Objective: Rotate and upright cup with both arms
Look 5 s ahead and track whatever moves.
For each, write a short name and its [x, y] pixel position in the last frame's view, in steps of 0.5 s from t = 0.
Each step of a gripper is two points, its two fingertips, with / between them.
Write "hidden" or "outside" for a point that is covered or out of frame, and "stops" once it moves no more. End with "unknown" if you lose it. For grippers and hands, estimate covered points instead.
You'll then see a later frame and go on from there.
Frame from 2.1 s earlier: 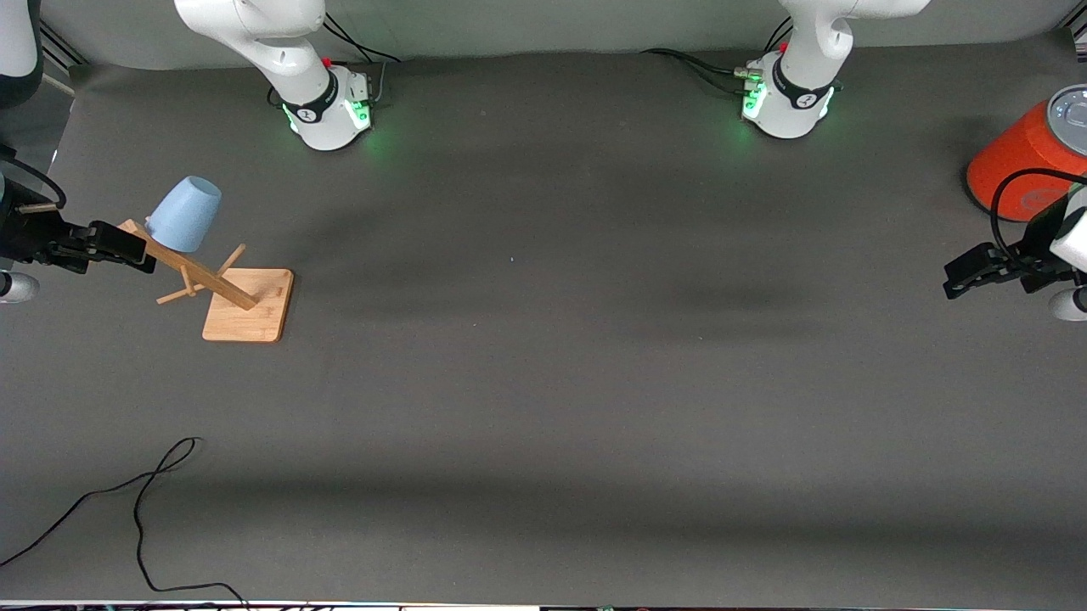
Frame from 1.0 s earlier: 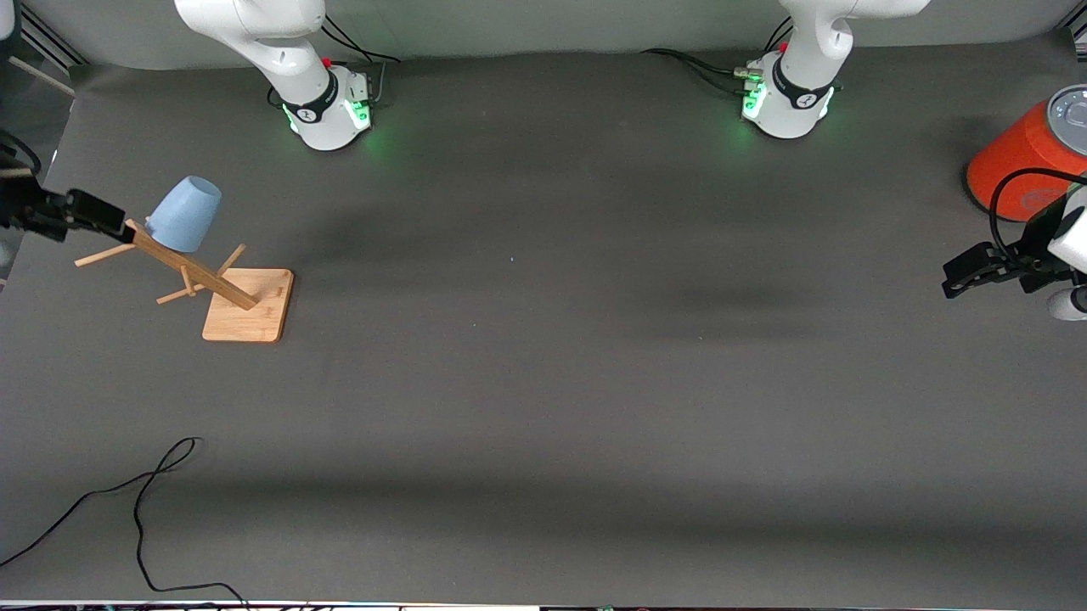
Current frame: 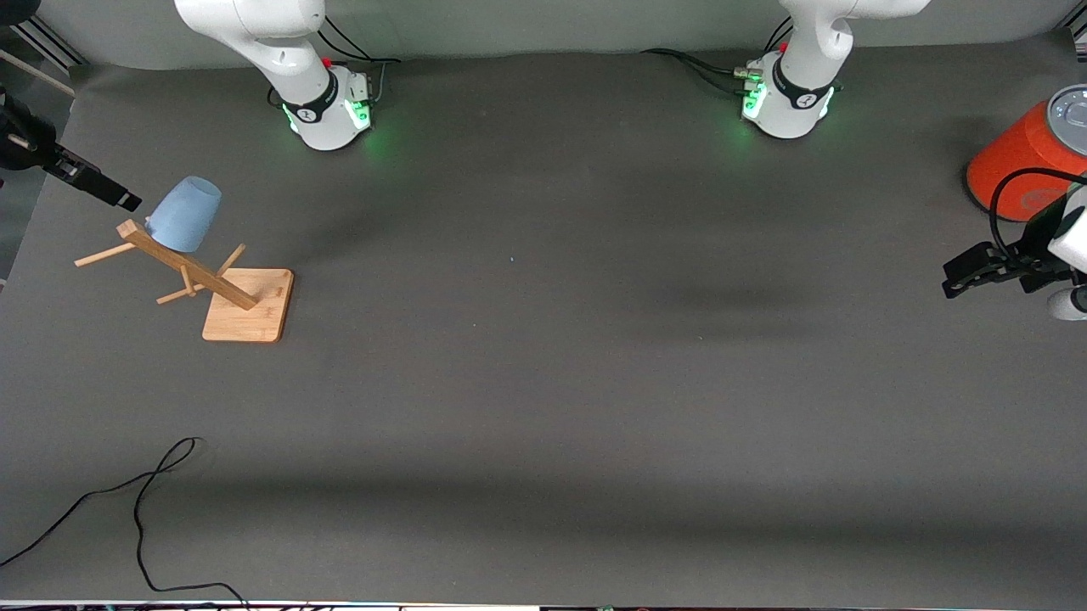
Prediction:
light blue cup: [185, 214] [185, 214] [185, 214] [185, 214] [185, 214] [192, 193] [274, 175] [379, 169] [521, 212] [582, 251] [594, 273]
robot's right gripper: [94, 178]/[135, 205] [118, 183]/[149, 218] [151, 198]/[180, 231] [171, 203]/[200, 235] [176, 206]/[199, 234] [181, 189]/[204, 217] [240, 156]/[260, 189] [368, 155]/[383, 194] [519, 197]/[528, 237] [573, 238]/[576, 274] [584, 259]/[585, 292]

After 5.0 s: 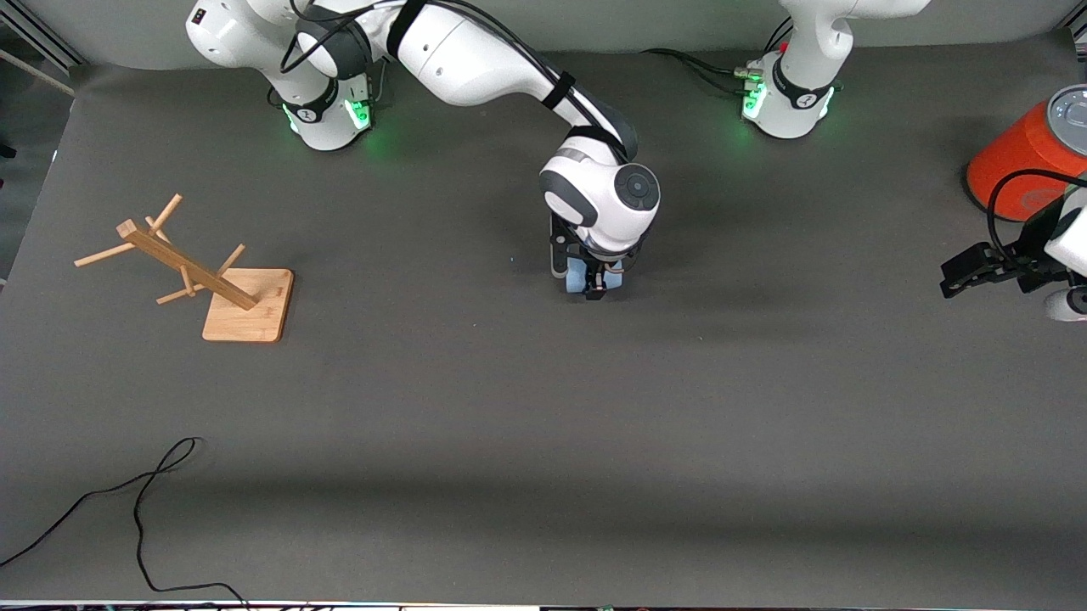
robot's left gripper: [948, 291]/[1020, 286] [947, 291]/[1020, 286] [947, 291]/[1020, 286] [947, 291]/[1019, 286] [913, 295]/[984, 293] [760, 326]/[826, 318] [611, 334]/[667, 324] [565, 318]/[613, 313] [545, 280]/[584, 283] [571, 268]/[597, 276] [596, 280]/[600, 282]
robot's right gripper: [584, 259]/[585, 292] [584, 257]/[586, 296] [589, 261]/[591, 301] [575, 221]/[579, 266] [460, 206]/[484, 259] [285, 228]/[333, 271] [142, 244]/[196, 270] [83, 273]/[143, 281] stops

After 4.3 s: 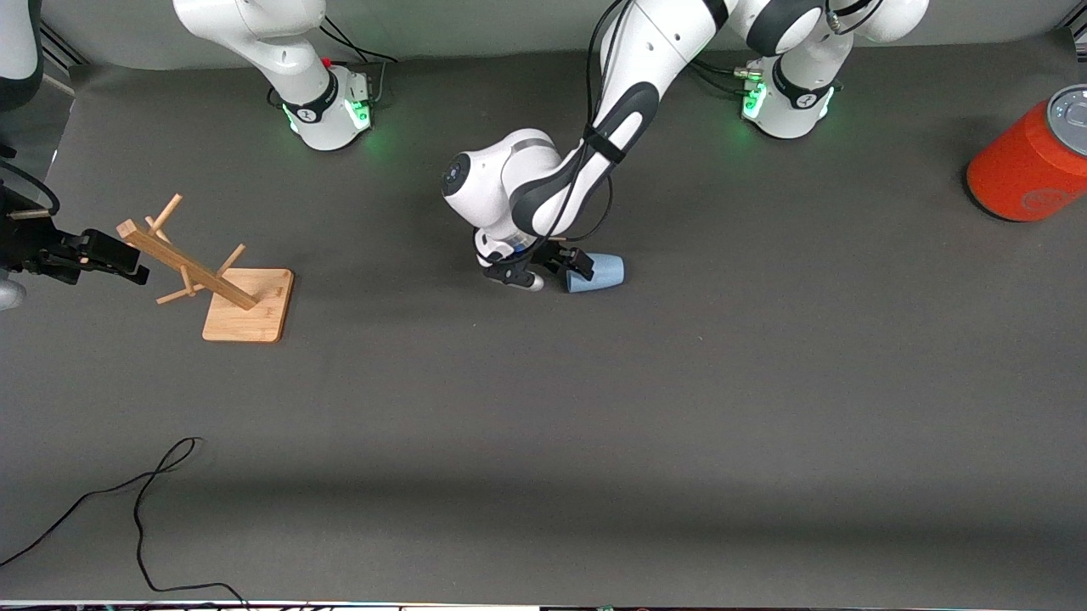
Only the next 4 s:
light blue cup: [594, 272] [597, 284] [600, 297] [610, 306] [632, 312] [623, 313] [598, 312] stops
robot's left gripper: [559, 269]/[591, 276] [590, 277]/[599, 281] [602, 297]/[605, 298] [643, 311]/[647, 311] [694, 315]/[698, 315] [637, 308]/[640, 308] [614, 315]/[617, 314] [595, 323]/[629, 318] [743, 293]/[804, 286]

